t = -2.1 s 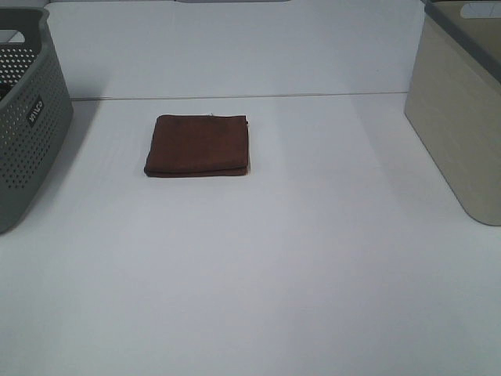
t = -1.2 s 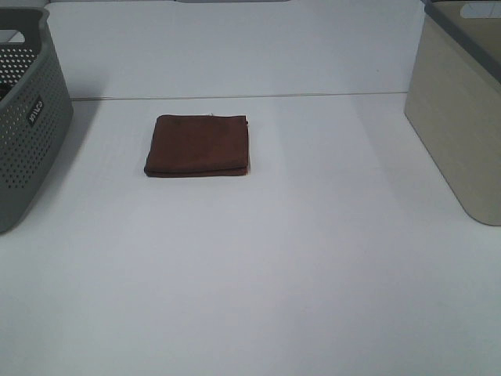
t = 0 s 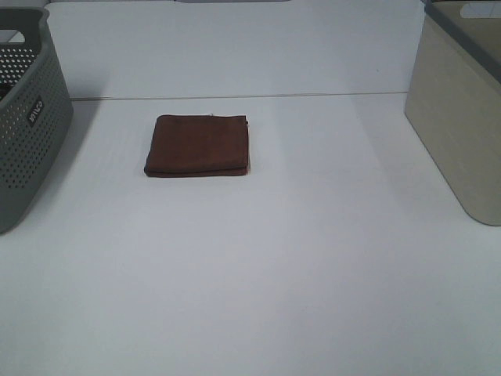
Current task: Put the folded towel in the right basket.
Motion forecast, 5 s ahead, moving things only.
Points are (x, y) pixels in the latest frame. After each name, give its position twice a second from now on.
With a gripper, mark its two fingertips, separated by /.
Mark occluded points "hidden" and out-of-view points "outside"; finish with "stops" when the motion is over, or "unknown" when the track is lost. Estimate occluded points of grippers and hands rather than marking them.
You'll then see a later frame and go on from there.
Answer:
black robot gripper: outside outside outside outside outside outside (408, 18)/(462, 21) (296, 71)/(337, 83) (256, 105)/(291, 121) (234, 134)/(265, 152) (225, 144)/(245, 153)

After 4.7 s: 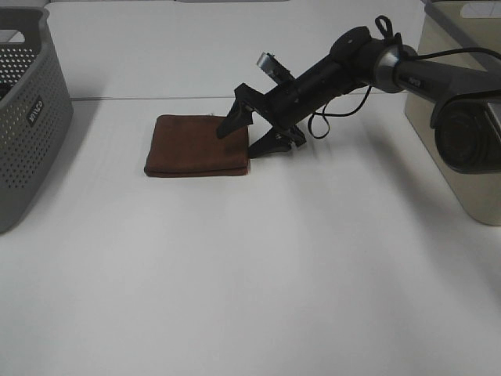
folded brown towel: (199, 146) (199, 145) (200, 135) (235, 69) (331, 15) (429, 5) (493, 33) hidden hidden hidden hidden
black robot gripper: (219, 136)/(250, 156) (229, 148)/(241, 149) (221, 119)/(233, 121) (238, 45)/(247, 46) outside outside outside outside outside outside outside

